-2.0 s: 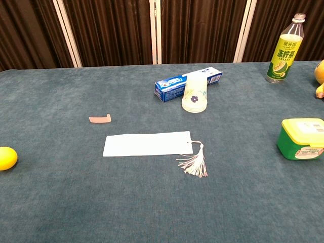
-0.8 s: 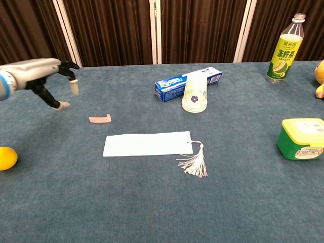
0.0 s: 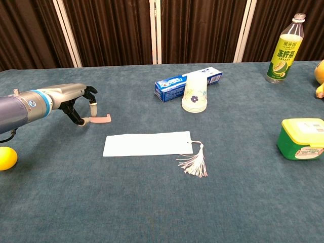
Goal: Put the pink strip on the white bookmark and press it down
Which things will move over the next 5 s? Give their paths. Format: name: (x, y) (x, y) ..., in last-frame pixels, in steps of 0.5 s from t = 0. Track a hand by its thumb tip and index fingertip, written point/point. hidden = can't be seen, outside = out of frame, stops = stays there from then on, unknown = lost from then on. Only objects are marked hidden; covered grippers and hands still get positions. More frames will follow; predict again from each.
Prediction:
pink strip: (100, 119) (101, 120) (119, 114) (134, 117) (143, 126) (147, 135) (145, 144) stops
left robot hand: (90, 119)/(94, 116) (93, 119)/(94, 118) (109, 111)/(112, 110) (124, 112)/(126, 111) (134, 121)/(136, 120) (135, 131)/(140, 126) (123, 146)/(140, 123) (98, 100)/(123, 49) (12, 75)/(25, 13) outside outside

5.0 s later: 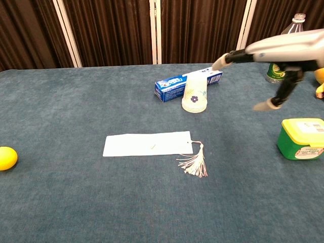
pink strip: (145, 144) (145, 144) (145, 144) (146, 144) (147, 144) (148, 143) (151, 141) (152, 141) (154, 142) (156, 144) (158, 144)
right robot hand: (254, 108)/(213, 68) (208, 131)/(178, 114) (195, 156)/(167, 140) (176, 155)/(149, 140) (173, 155)/(147, 142) (172, 154)/(150, 144) (177, 153)/(156, 145) (177, 156)/(158, 148) (179, 157)/(160, 149) (181, 158)/(162, 151) (183, 156)/(164, 150)

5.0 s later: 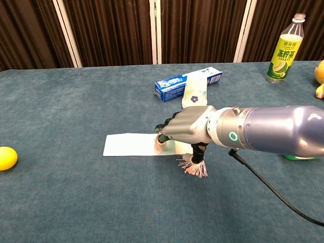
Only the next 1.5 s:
pink strip: (158, 144) (158, 145) (158, 145) (164, 150)
right robot hand: (183, 156)/(164, 150) (184, 156)/(167, 151) (181, 151)/(163, 146) (221, 91)/(191, 69)

